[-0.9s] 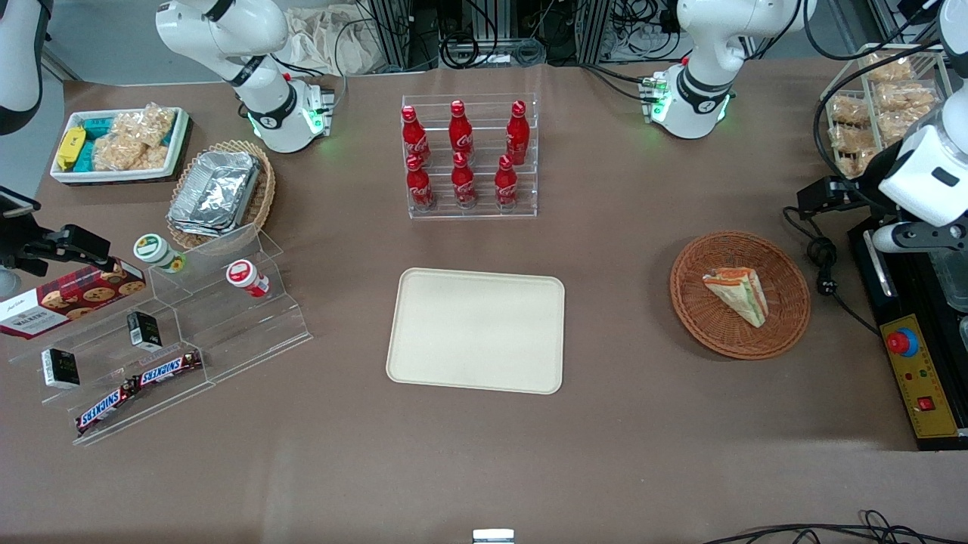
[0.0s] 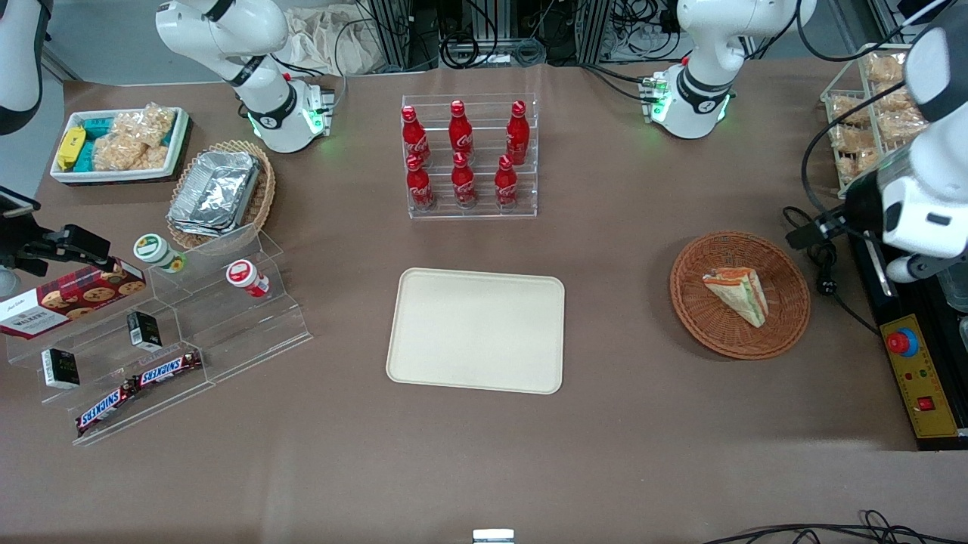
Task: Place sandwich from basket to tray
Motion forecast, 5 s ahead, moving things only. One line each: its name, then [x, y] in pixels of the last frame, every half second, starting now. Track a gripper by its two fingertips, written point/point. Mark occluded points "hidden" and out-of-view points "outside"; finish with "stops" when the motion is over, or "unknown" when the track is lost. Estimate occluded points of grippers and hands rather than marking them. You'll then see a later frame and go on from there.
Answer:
triangular sandwich: [737, 293] [737, 293] [737, 293] [737, 293] [753, 285] [700, 280] [596, 293] [554, 313] [544, 325] stops
right gripper: [862, 269]/[886, 254] [804, 283]/[827, 267] [761, 295]/[782, 278] [742, 301]/[760, 285] [754, 293]/[769, 280] [696, 284]/[714, 278] [586, 298]/[607, 298] [545, 319]/[564, 320] [547, 330]/[567, 331] [627, 312]/[650, 314] [706, 295]/[733, 297]

